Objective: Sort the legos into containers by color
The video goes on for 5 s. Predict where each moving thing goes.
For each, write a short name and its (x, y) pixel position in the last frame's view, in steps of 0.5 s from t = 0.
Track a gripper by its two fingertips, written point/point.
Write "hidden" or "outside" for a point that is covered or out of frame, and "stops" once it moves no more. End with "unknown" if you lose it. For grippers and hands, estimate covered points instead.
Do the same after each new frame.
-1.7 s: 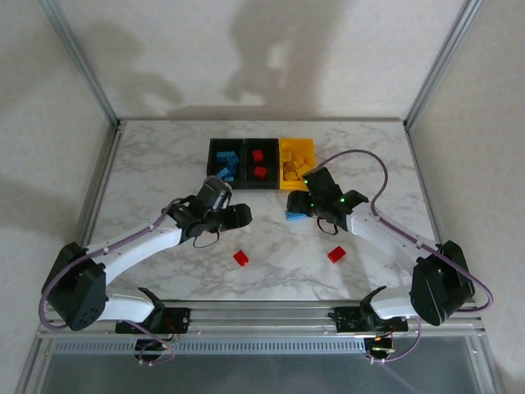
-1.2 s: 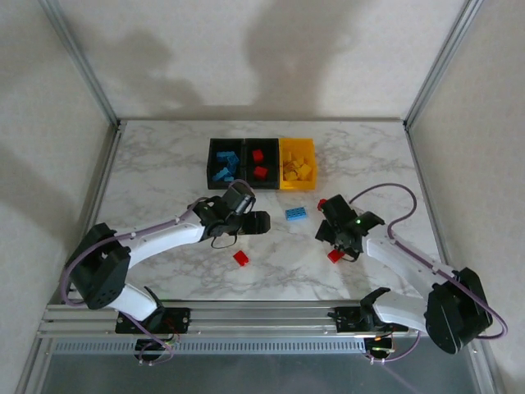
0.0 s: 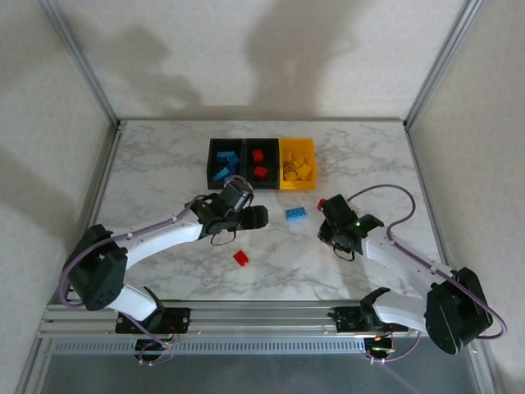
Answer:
robot's left gripper: (244, 218)/(263, 216) (209, 209)/(228, 201) (199, 217)/(218, 208) (196, 218)/(215, 209) (194, 220)/(214, 209) (196, 230)/(219, 219) (202, 224)/(214, 219) (220, 190)/(232, 186) (255, 167)/(266, 164) (254, 167)/(272, 164) (245, 167)/(264, 163)
robot's right gripper: (326, 234)/(333, 238) (289, 183)/(296, 185) (260, 159)/(267, 161) (254, 157)/(263, 160) (256, 154)/(269, 157) (279, 175)/(295, 177) (297, 192)/(312, 195) (304, 205)/(319, 210) (312, 213)/(326, 219) (314, 215)/(331, 225) (326, 209)/(344, 219)

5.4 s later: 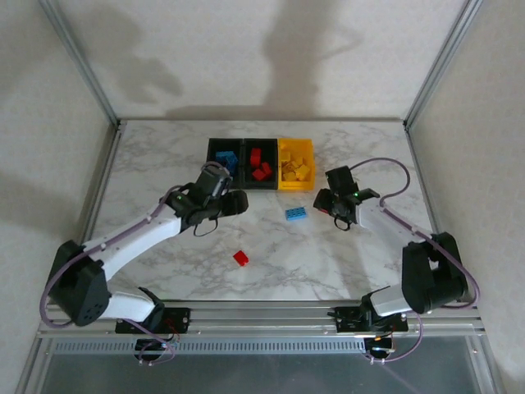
red lego brick: (325, 208) hidden hidden hidden hidden (257, 167) (256, 165) (256, 165) (256, 165) (256, 165) hidden
robot's left gripper: (224, 204)/(243, 201) (214, 216)/(233, 212) (215, 216)/(234, 211) (213, 223)/(231, 216) (208, 225)/(226, 217) (208, 229)/(227, 222) (221, 241)/(242, 235) (233, 256)/(255, 252) (237, 258)/(250, 257) (241, 230)/(253, 228) (251, 169)/(261, 168)
robot's right gripper: (322, 203)/(341, 211) (319, 201)/(335, 207) (321, 196)/(331, 200) (276, 159)/(287, 162) (257, 161)/(269, 163) (257, 159)/(272, 161) (283, 184)/(299, 187) (302, 204)/(319, 207) (312, 205)/(329, 210) (316, 206)/(333, 212) (317, 209)/(333, 216)

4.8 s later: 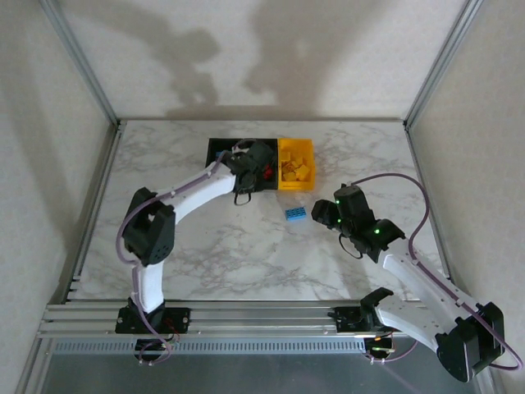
blue lego brick: (296, 213) (296, 213) (296, 213) (296, 214) (296, 216) hidden hidden hidden (233, 167) stops
robot's left gripper: (246, 186)/(256, 184) (249, 162)/(267, 161) (270, 181)/(293, 185) (288, 203)/(308, 215) (292, 210)/(305, 219) (287, 211)/(293, 215) (232, 159)/(240, 160) (219, 153)/(239, 152) (150, 166)/(181, 154) (136, 197)/(164, 185) (140, 197)/(168, 186)
robot's right gripper: (318, 208)/(334, 215) (316, 211)/(332, 219) (325, 209)/(341, 219) (340, 212)/(356, 225) (340, 216)/(357, 229) (337, 216)/(354, 229) (327, 207)/(344, 219) (325, 206)/(344, 218) (342, 168)/(371, 178) (367, 197)/(395, 208) (357, 189)/(386, 195)

